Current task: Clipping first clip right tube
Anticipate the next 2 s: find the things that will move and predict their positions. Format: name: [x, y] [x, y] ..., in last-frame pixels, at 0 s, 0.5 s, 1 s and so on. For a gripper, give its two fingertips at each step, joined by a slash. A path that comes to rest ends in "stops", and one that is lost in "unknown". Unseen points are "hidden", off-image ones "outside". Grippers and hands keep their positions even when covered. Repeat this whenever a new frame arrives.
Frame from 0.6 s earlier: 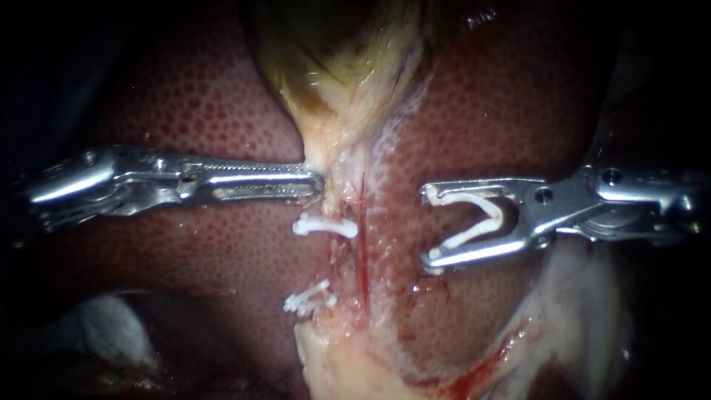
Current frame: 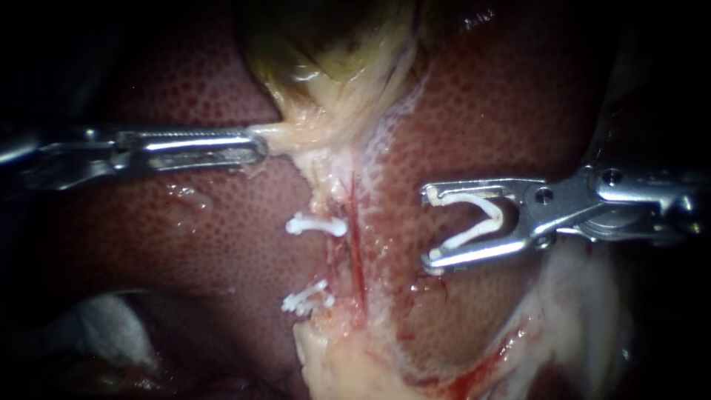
white surgical clip: [465, 223] [451, 230] [398, 260] [361, 283] [345, 293]
left gripper: [261, 134]/[267, 149] [227, 117]/[236, 133] stops
right gripper: [423, 192]/[424, 264] [409, 200]/[410, 270] [367, 235]/[362, 293] [335, 266]/[328, 308] [320, 283]/[314, 311]

